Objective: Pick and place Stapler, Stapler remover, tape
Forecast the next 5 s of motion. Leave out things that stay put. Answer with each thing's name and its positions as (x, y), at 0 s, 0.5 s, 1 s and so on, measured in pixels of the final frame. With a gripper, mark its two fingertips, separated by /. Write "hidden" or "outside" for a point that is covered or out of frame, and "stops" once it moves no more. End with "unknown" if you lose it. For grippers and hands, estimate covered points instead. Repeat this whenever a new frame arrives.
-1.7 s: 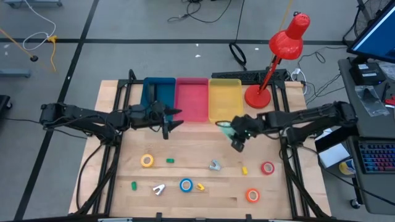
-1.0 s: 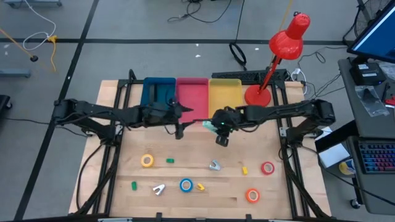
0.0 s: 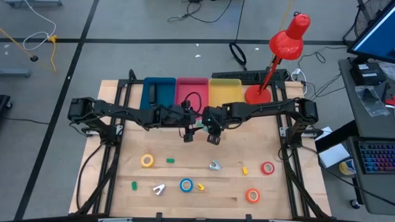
mint green stapler: (202, 126) (202, 127) (201, 128) (201, 128) (200, 129) (197, 127) (190, 117) (184, 105) (178, 101) (173, 96) (170, 94)
robot's left gripper: (202, 116)/(204, 127) (202, 118)/(203, 129) (205, 123)/(206, 134) (204, 126)/(204, 134) (203, 129)/(203, 134) (195, 125)/(195, 130) (185, 114)/(187, 118) (172, 101)/(176, 105) (167, 97)/(171, 100) (167, 99)/(171, 102) (151, 90)/(156, 92)
robot's right gripper: (209, 133)/(210, 129) (206, 134)/(207, 131) (207, 135)/(208, 132) (209, 135)/(210, 132) (209, 137)/(210, 133) (210, 138)/(212, 130) (216, 132)/(218, 123) (223, 129)/(225, 121) stops

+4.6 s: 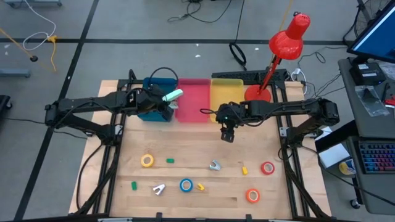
mint green stapler: (172, 96) (169, 94) (166, 92) (164, 90) (164, 97) stops
robot's left gripper: (166, 97)/(170, 100) (151, 91)/(156, 93) (157, 90)/(162, 91) (161, 93)/(166, 94) (160, 95)/(168, 97) (159, 87)/(168, 89) (162, 95)/(168, 101) (163, 113)/(168, 121) (162, 121)/(166, 129) (163, 126)/(166, 135) (163, 130)/(166, 138)
robot's right gripper: (220, 130)/(223, 122) (221, 130)/(223, 122) (221, 130)/(223, 122) (221, 130)/(223, 122) (221, 130)/(223, 121) (221, 130)/(223, 121) (224, 131)/(226, 122) (224, 130)/(226, 122) (231, 125)/(234, 117) (242, 122)/(245, 116) (248, 125)/(250, 118)

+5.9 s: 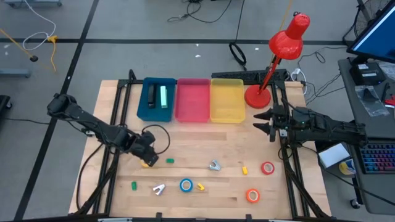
yellow tape roll: (147, 160) (147, 160) (147, 160) hidden hidden hidden (173, 151) (184, 144) (195, 137) (199, 133) (199, 132)
robot's left gripper: (148, 150)/(155, 156) (141, 149)/(148, 155) (138, 151)/(145, 157) (140, 152)/(146, 159) (145, 157)/(146, 158) (147, 160)/(147, 162) (169, 150)/(170, 151) (188, 139)/(188, 139) (199, 138)/(199, 138) (202, 132)/(202, 132) (202, 133)/(202, 133)
robot's right gripper: (252, 124)/(253, 117) (252, 124)/(253, 117) (252, 124)/(253, 117) (252, 124)/(253, 117) (252, 124)/(253, 117) (252, 124)/(253, 117) (250, 122)/(251, 115) (239, 124)/(240, 117) (225, 129)/(225, 120) (215, 130)/(215, 120) (204, 130)/(205, 119)

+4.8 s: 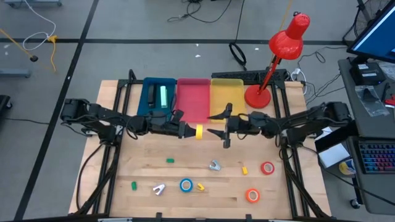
yellow tape roll: (199, 132) (199, 132) (199, 132) (199, 132) (198, 133) (198, 134) (199, 134) (204, 128) (212, 117) (216, 110) (221, 103)
robot's left gripper: (202, 132)/(202, 132) (202, 133)/(202, 133) (202, 133)/(202, 133) (202, 133)/(202, 133) (201, 136)/(201, 135) (200, 135)/(201, 135) (200, 136)/(201, 136) (198, 136)/(200, 138) (195, 136)/(198, 139) (193, 130)/(196, 133) (183, 113)/(186, 117)
robot's right gripper: (206, 129)/(207, 118) (203, 129)/(204, 119) (202, 128)/(204, 118) (199, 128)/(200, 118) (197, 129)/(198, 121) (197, 129)/(197, 127) (198, 130)/(198, 128) (201, 128)/(202, 127) (213, 112)/(213, 111) (220, 101)/(221, 100) (224, 95)/(225, 94)

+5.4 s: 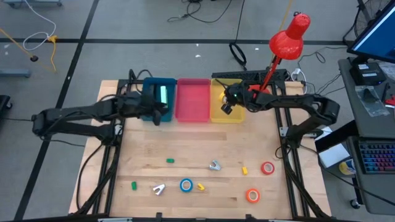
yellow tape roll: (225, 97) (228, 99) (231, 107) (231, 107) (231, 107) (232, 108) stops
robot's left gripper: (167, 104)/(170, 108) (158, 103)/(161, 106) (156, 108)/(159, 111) (155, 107)/(158, 111) (156, 106)/(159, 108) (156, 109)/(158, 114) (155, 115)/(155, 120) (157, 122)/(157, 128) (158, 125)/(157, 131) stops
robot's right gripper: (226, 95)/(227, 94) (229, 98)/(230, 97) (231, 106)/(232, 105) (232, 106)/(233, 105) (232, 106)/(233, 105) (234, 108)/(235, 107) (235, 109)/(236, 108) (235, 110)/(236, 109) (234, 109)/(235, 108) (232, 110)/(236, 107) (230, 109)/(233, 107)

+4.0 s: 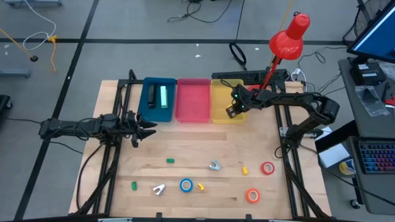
robot's left gripper: (158, 125)/(157, 131) (158, 125)/(157, 131) (158, 127)/(157, 133) (158, 130)/(157, 136) (157, 134)/(155, 140) (155, 140)/(152, 147) stops
robot's right gripper: (234, 109)/(235, 108) (232, 110)/(236, 107) (230, 109)/(233, 107) (251, 132)/(253, 130) (264, 144)/(267, 142) (269, 151)/(272, 149) (269, 151)/(272, 149) (269, 151)/(273, 149) (267, 158)/(274, 154) (263, 170)/(270, 167) (262, 172)/(268, 171)

